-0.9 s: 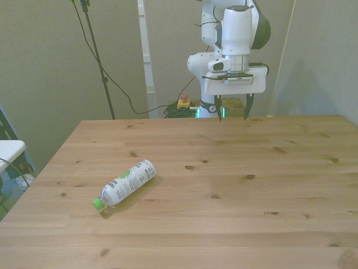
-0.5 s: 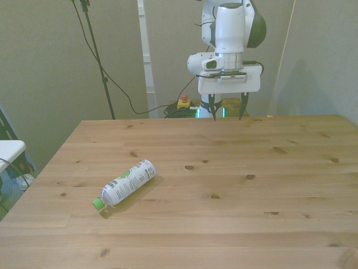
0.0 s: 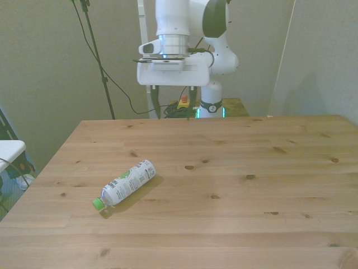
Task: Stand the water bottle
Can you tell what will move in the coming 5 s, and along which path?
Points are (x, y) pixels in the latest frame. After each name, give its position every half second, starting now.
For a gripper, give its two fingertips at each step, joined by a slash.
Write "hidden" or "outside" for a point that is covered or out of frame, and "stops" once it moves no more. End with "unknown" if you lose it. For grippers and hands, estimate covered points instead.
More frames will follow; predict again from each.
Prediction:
white water bottle with green cap: (126, 184) (126, 184) (126, 184) (126, 184) (126, 184) (126, 184) (126, 184) (128, 184) (132, 183) (143, 190) (175, 192)
robot gripper with dark fingers: (159, 119)/(188, 120) (114, 141)/(143, 146) (96, 157)/(123, 164) (82, 182)/(106, 193) (84, 201)/(106, 214) (89, 204)/(111, 217) (94, 206)/(113, 218) (100, 207)/(114, 216) (107, 210)/(117, 215) (118, 193)/(133, 197) (157, 179)/(177, 184)

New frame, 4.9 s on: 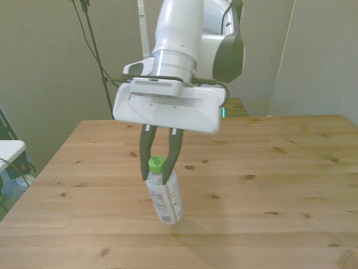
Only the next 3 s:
white water bottle with green cap: (164, 193) (219, 190) (222, 188) (216, 185) (212, 183) stops
robot gripper with dark fingers: (144, 180)/(164, 185) (210, 174)/(229, 178) (214, 171)/(233, 175) (206, 167)/(225, 171) (197, 158)/(220, 162) (188, 126)/(224, 129) (178, 102)/(214, 104)

